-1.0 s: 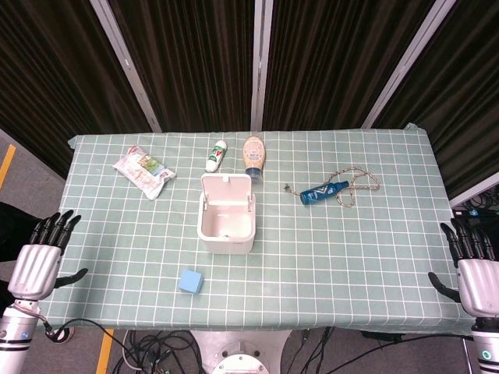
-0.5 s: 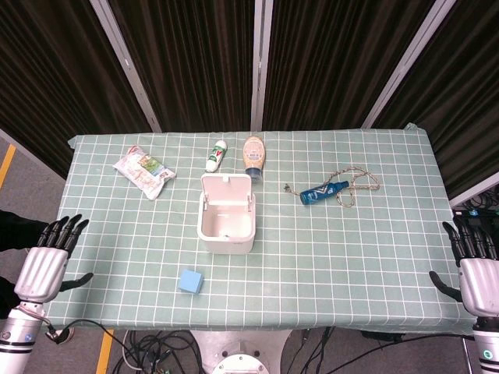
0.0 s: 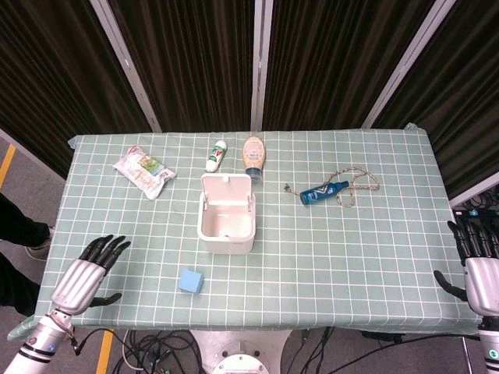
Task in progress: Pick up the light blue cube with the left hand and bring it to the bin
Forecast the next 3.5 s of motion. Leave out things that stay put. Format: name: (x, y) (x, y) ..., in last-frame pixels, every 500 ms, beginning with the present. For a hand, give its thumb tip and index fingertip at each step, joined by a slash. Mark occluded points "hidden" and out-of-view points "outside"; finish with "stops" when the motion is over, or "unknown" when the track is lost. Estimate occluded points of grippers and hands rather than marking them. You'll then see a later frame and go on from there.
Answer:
light blue cube: (191, 282) (191, 282) (191, 282) (191, 282) (188, 285) (159, 271) (170, 241) (206, 220)
left robot hand: (121, 295)/(130, 243) (152, 309)/(174, 265) (168, 307)/(193, 268) (178, 302)/(201, 271) (183, 297)/(199, 273) (159, 283)/(168, 258) (168, 254)/(178, 227) (205, 233)/(215, 207)

